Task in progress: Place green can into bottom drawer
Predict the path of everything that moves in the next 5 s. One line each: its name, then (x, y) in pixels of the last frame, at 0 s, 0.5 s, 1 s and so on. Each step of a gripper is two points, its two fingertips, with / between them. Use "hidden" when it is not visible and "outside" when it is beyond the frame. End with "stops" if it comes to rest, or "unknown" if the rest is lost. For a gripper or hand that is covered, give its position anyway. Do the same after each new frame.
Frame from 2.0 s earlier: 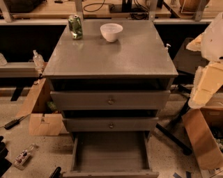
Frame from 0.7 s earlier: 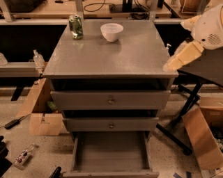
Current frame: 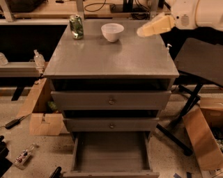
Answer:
robot gripper: (138, 32)/(164, 0) (131, 30)/(157, 0) (124, 28)/(149, 0) (105, 27)/(129, 0) (94, 27)/(117, 0) (88, 29)/(113, 4) (78, 32)/(103, 9) (71, 32)/(98, 12) (66, 32)/(93, 15) (64, 31)/(90, 15) (62, 32)/(87, 17)

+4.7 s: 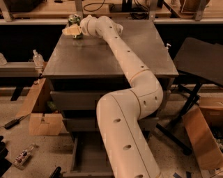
green can: (76, 27) (76, 27) (74, 27) (72, 27) (71, 27) (71, 27) (72, 26) (77, 22) (87, 13) (105, 3) (108, 15)
robot gripper: (63, 31)/(89, 15) (61, 32)/(87, 17) (63, 30)/(80, 20) (65, 27)/(74, 22) (64, 27)/(73, 22) (64, 28)/(72, 22) (65, 27)/(73, 20) (70, 24)/(78, 15) (79, 17)/(86, 5) (95, 4)/(104, 1) (97, 17)/(108, 9)

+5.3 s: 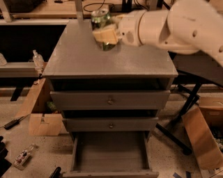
green can: (104, 30) (110, 77) (125, 100) (129, 107) (133, 114) (136, 118) (136, 119) (128, 126) (118, 133) (115, 138) (113, 140)
robot gripper: (93, 33)/(106, 18) (101, 79)/(113, 68) (116, 102)/(128, 92) (122, 109)/(132, 99) (128, 117)/(136, 105) (131, 122)/(139, 109) (131, 123)/(139, 109) (123, 130)/(130, 117) (115, 138)/(121, 125) (111, 142)/(118, 130) (110, 145)/(116, 132)

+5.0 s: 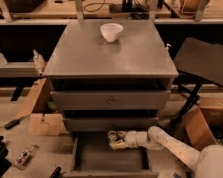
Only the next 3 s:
green can: (113, 140) (108, 144) (102, 147) (102, 149) (102, 151) (102, 153) (102, 158)
robot gripper: (110, 145)/(116, 132) (105, 149)/(111, 136) (100, 152)/(105, 140) (100, 154)/(105, 142) (100, 156)/(105, 144) (100, 159)/(104, 143) (101, 165)/(103, 139)

